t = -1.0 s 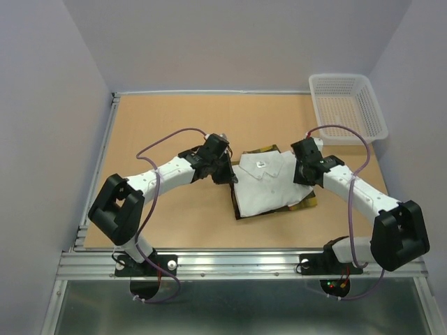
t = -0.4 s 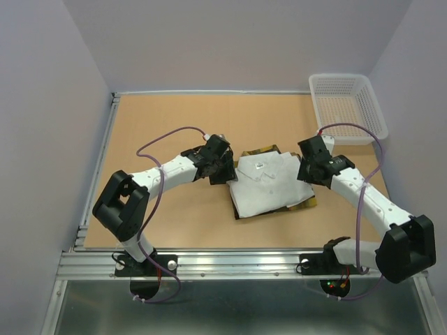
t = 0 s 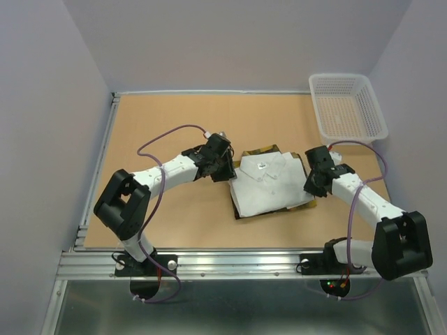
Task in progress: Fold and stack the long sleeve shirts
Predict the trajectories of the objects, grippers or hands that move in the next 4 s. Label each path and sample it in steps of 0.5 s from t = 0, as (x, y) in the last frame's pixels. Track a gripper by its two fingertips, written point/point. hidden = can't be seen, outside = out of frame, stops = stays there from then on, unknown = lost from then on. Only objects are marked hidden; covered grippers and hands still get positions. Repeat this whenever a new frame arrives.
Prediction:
folded white shirt: (270, 184) (270, 184) (270, 184) (270, 184) (316, 182) (353, 182) (358, 182) stops
folded yellow and black plaid shirt: (272, 183) (272, 183) (272, 183) (272, 183) (317, 181) (351, 181) (355, 181) stops
robot's left gripper: (229, 178)/(237, 177) (215, 170)/(229, 166) (156, 169)/(175, 159) (148, 173)/(169, 164) (150, 172)/(170, 163) (152, 172)/(172, 163) (141, 159)/(163, 148) (99, 182)/(122, 170) (101, 208)/(124, 197)
robot's right gripper: (310, 191)/(313, 192) (298, 167)/(311, 171) (217, 179)/(237, 177) (207, 188)/(228, 187) (253, 183)/(275, 186) (299, 176)/(321, 182) (317, 144)/(341, 153) (368, 170)/(394, 179) (358, 194)/(383, 200)

